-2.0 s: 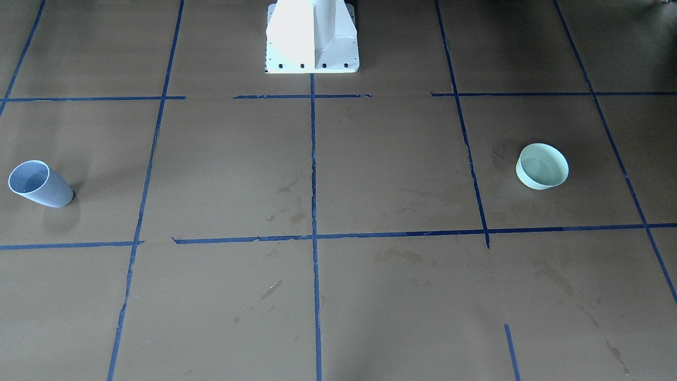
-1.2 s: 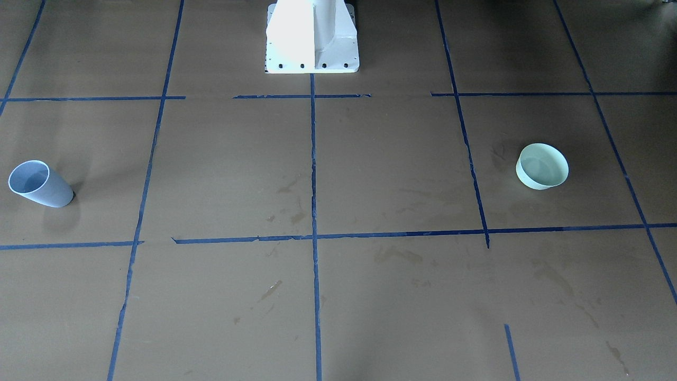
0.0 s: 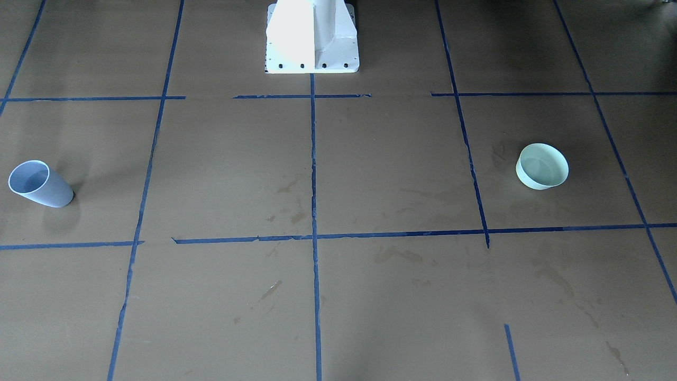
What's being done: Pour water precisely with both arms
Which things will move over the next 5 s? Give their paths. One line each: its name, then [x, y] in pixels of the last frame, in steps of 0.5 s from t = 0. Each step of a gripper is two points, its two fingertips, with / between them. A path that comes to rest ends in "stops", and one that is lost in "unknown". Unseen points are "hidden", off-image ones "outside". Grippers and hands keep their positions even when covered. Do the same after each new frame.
pale green bowl: [543, 166] [543, 166] [543, 166] [543, 166] [543, 166] [541, 166] [521, 164] [451, 158] [382, 152] [330, 169] [321, 176]
robot's left gripper: outside outside outside/[653, 104] [622, 137]/[588, 133] [584, 156]/[552, 156] [569, 162]/[547, 163] [552, 165]/[550, 165] [496, 171]/[495, 171] [396, 157]/[395, 157] [352, 169]/[351, 169] [339, 184]/[338, 184]

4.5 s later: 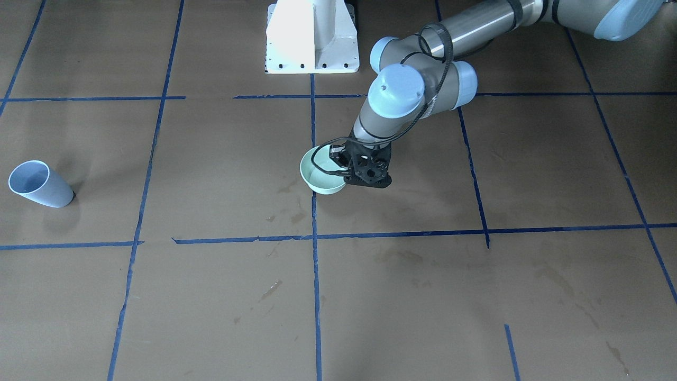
pale green bowl: [326, 170] [320, 176] [315, 182] [312, 186] stops
robot's left gripper: [350, 171]/[349, 170] [338, 184]/[337, 184] [336, 186]/[335, 186] [338, 186]/[313, 182] [363, 168]/[328, 162] [391, 158]/[358, 152] [418, 155]/[385, 150] [443, 162]/[410, 160] stops
robot's right gripper: outside outside outside outside outside [21, 113]/outside [55, 132]/[12, 138] [64, 138]/[24, 142] [60, 144]/[17, 146] [57, 152]/[13, 153] [60, 157]/[17, 159]

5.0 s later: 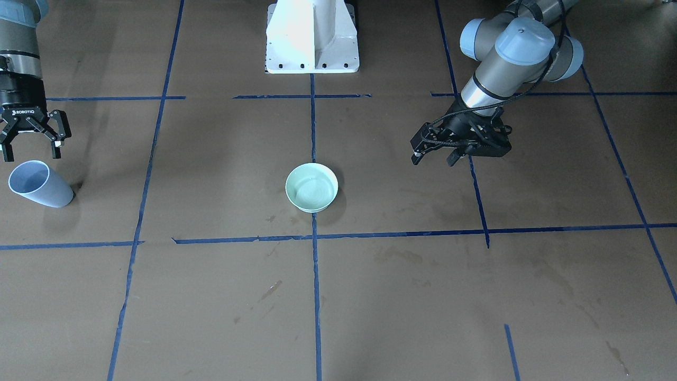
robot's right gripper: [61, 157]/[18, 160] [67, 158]/[24, 161] [76, 163]/[33, 166] [78, 165]/[35, 169] [76, 171]/[32, 175] [68, 176]/[24, 179] [64, 179]/[19, 181] [66, 183]/[23, 185] [66, 185]/[23, 187] [68, 187]/[25, 190] [69, 191]/[25, 193]

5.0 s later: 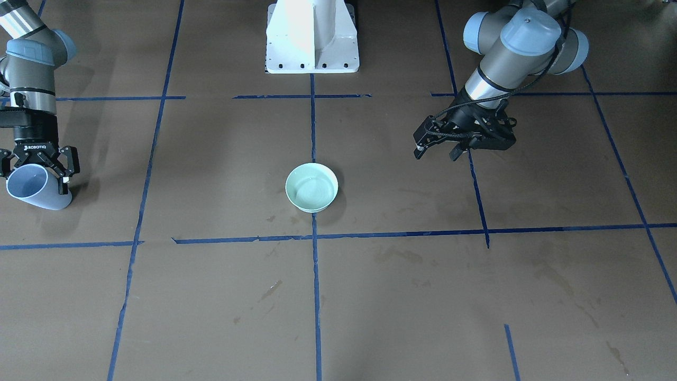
light blue cup: [39, 187] [60, 190] [80, 194] [110, 191] [162, 177] [213, 163] [239, 161] [250, 165] [261, 170] stops
robot's left gripper: [449, 159]/[416, 157] [449, 158]/[416, 155] [454, 156]/[421, 154] [460, 153]/[428, 151] [475, 138]/[443, 136] [486, 131]/[455, 130] [486, 128]/[455, 126] [486, 127]/[454, 125] [485, 126]/[453, 124] [487, 122]/[456, 120] [489, 120]/[457, 118]
robot's right gripper: [69, 191]/[25, 194] [70, 196]/[32, 198] [95, 202]/[56, 206] [153, 194]/[114, 199] [215, 173]/[177, 175] [254, 165]/[220, 166] [275, 167]/[243, 165] [275, 178]/[246, 174] [273, 181]/[249, 176] [276, 181]/[257, 176] [273, 181]/[257, 177]

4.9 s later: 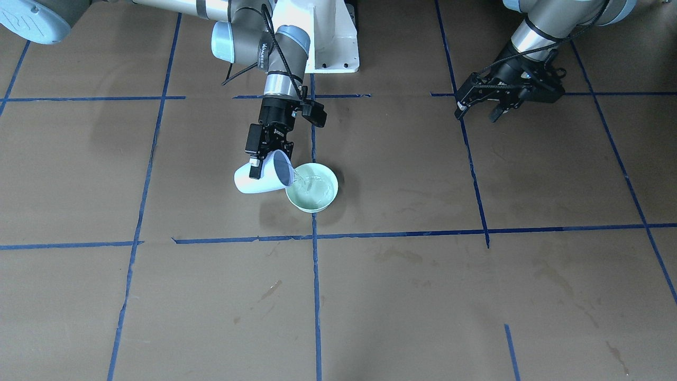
light blue cup: [264, 173] [268, 171] [271, 170] [258, 169] [212, 166] [165, 164] [117, 163] [70, 161] [36, 160] [40, 163] [42, 164]
robot's right gripper: [274, 181]/[257, 176] [272, 181]/[257, 177] [278, 180]/[260, 175] [289, 178]/[261, 173] [270, 174]/[236, 175] [197, 172]/[161, 174] [102, 164]/[65, 166] [64, 165]/[27, 168] [64, 168]/[28, 171] stops

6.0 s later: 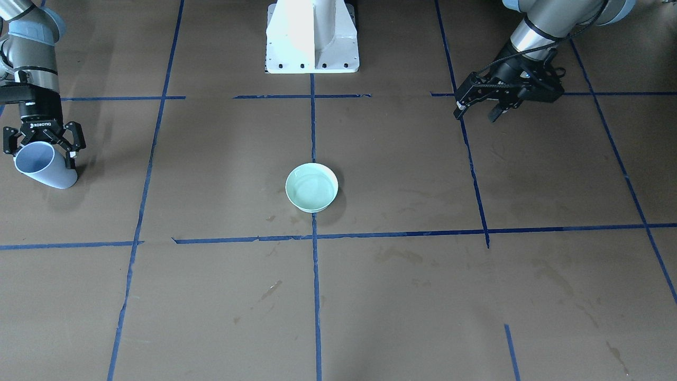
robot's left gripper: [488, 120]/[456, 118] [488, 120]/[456, 118] [488, 121]/[457, 118] [482, 124]/[451, 122] [447, 124]/[413, 125] [400, 127]/[365, 128] [373, 142]/[338, 144] [360, 155]/[326, 159] [352, 174]/[322, 181] [344, 180]/[326, 185] [340, 183]/[331, 185]
robot's right gripper: [75, 167]/[33, 171] [73, 160]/[33, 166] [69, 149]/[29, 156] [57, 131]/[19, 140] [45, 119]/[9, 130] [25, 116]/outside outside outside outside stops

